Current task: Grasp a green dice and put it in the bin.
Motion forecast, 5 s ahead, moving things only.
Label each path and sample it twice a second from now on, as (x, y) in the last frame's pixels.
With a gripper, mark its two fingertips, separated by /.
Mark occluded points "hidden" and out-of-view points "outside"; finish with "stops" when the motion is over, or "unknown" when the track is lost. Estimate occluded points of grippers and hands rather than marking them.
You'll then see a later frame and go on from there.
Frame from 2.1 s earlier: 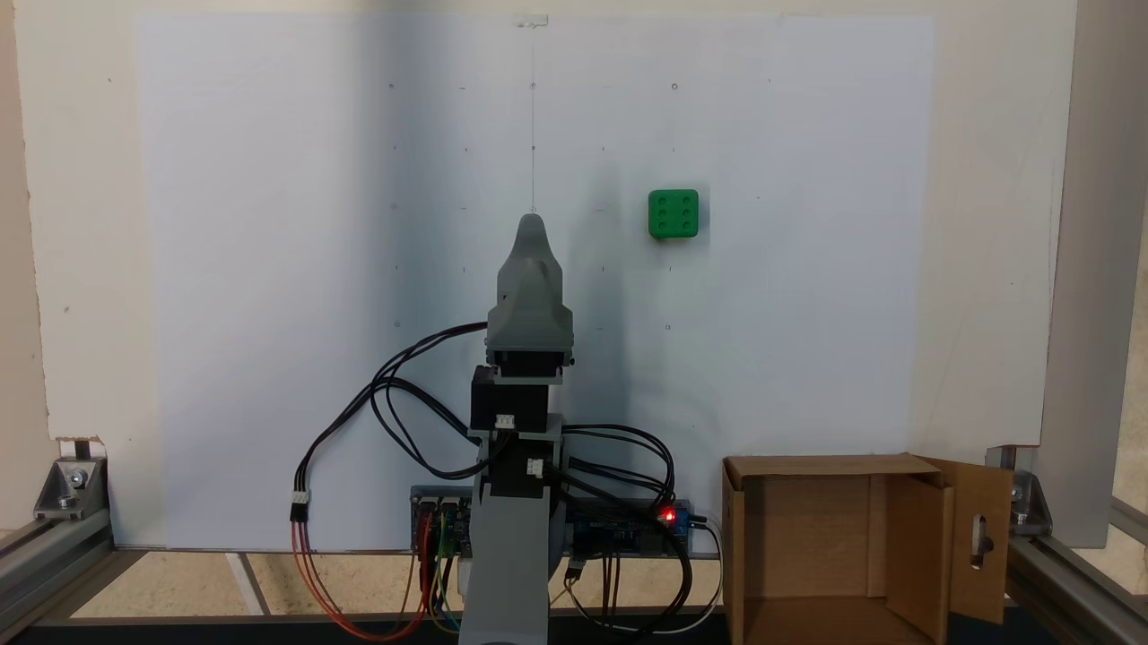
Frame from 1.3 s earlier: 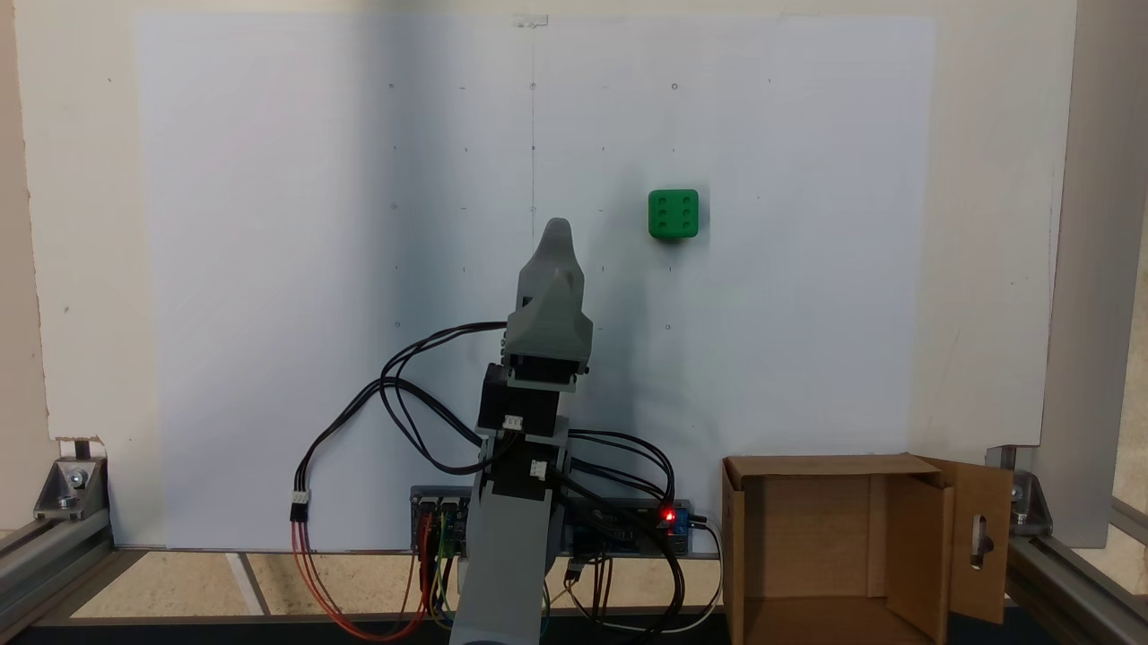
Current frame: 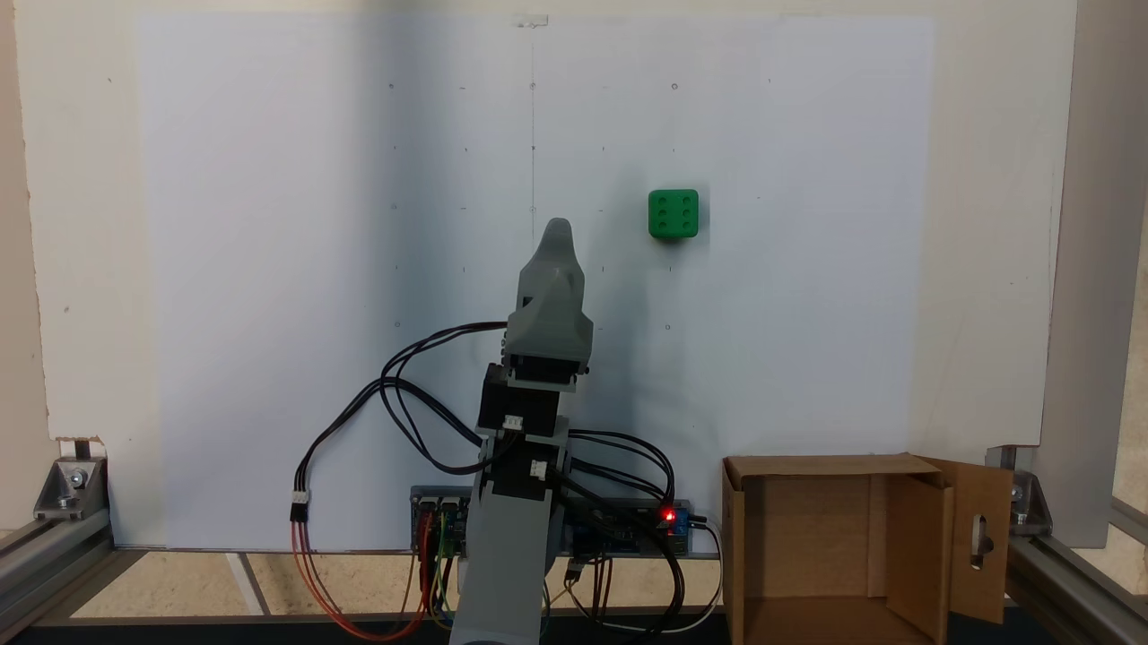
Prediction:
gripper: (536, 350)/(539, 286) (535, 350)/(538, 286) (541, 288)/(543, 249) (554, 161)/(551, 176) (561, 151)/(552, 209) (684, 152)/(659, 236) (688, 137)/(686, 226) (683, 125)/(683, 212) (692, 107)/(692, 193) stops

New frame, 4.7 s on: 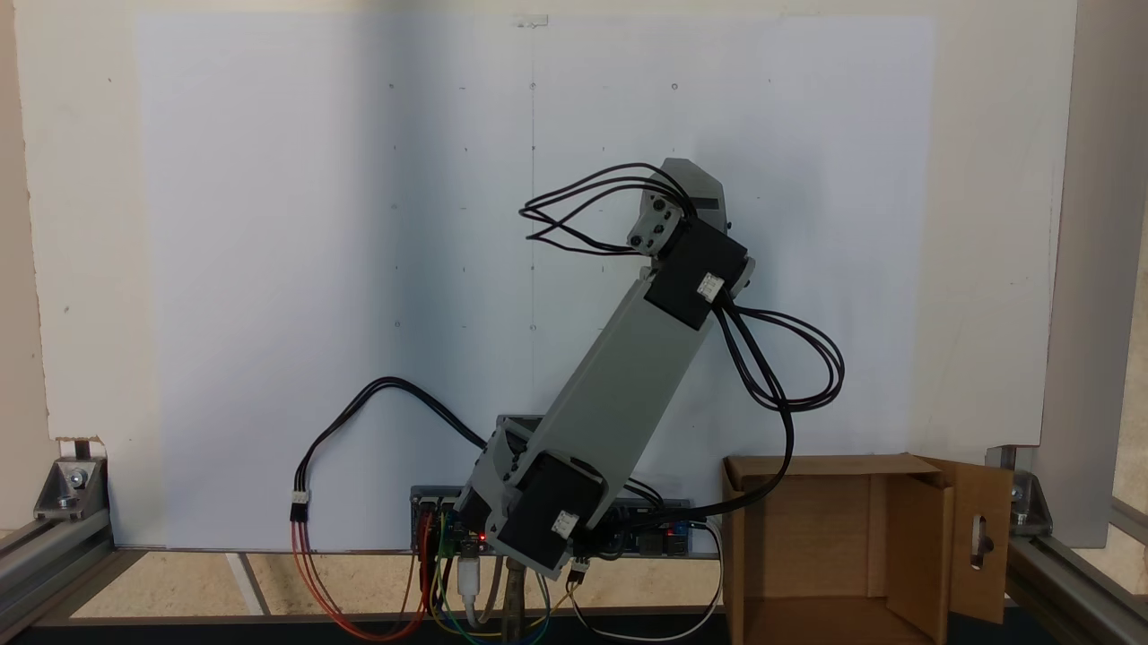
green dice: hidden hidden hidden hidden hidden hidden hidden (811, 464) (813, 545) (823, 514) hidden
gripper: (689, 110)/(688, 189) (701, 111)/(697, 188) (699, 108)/(696, 184) (697, 100)/(695, 173) (693, 109)/(691, 173) (692, 138)/(691, 172) (711, 195)/(698, 231) (920, 435)/(875, 439) (907, 551)/(869, 546) (946, 532)/(879, 530) outside/(1081, 438)

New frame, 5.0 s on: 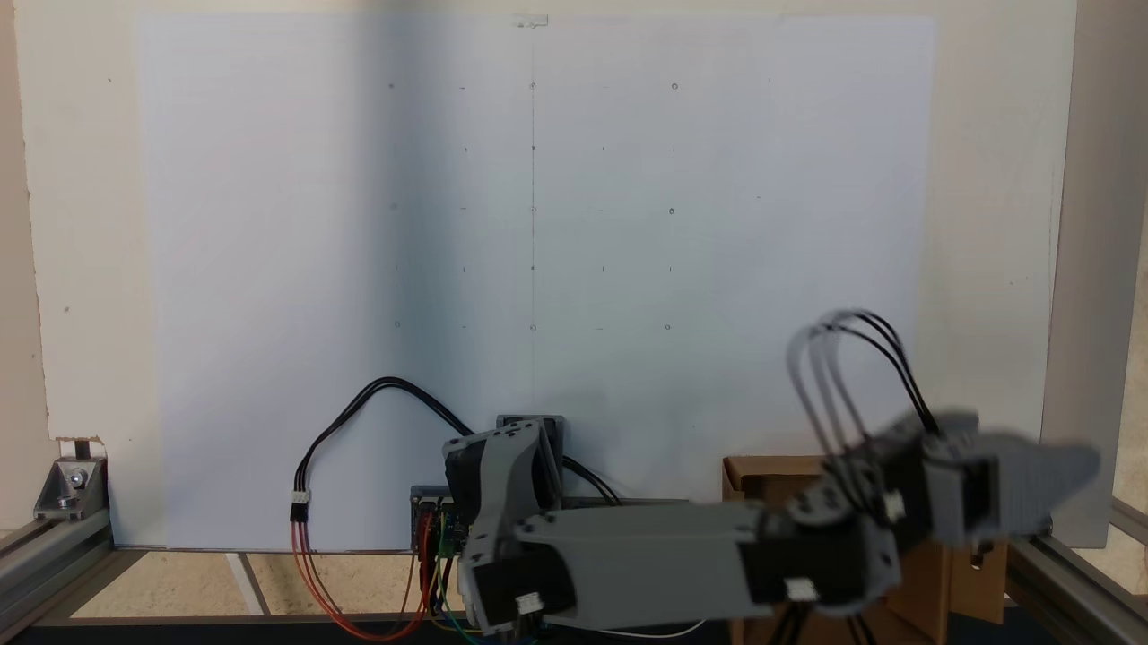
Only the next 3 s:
gripper: outside/(1081, 438) (757, 62)/(707, 104) (540, 138)/(531, 163) (532, 189)/(526, 186) (529, 274)/(524, 243) (522, 360)/(519, 293) (521, 360)/(519, 293)

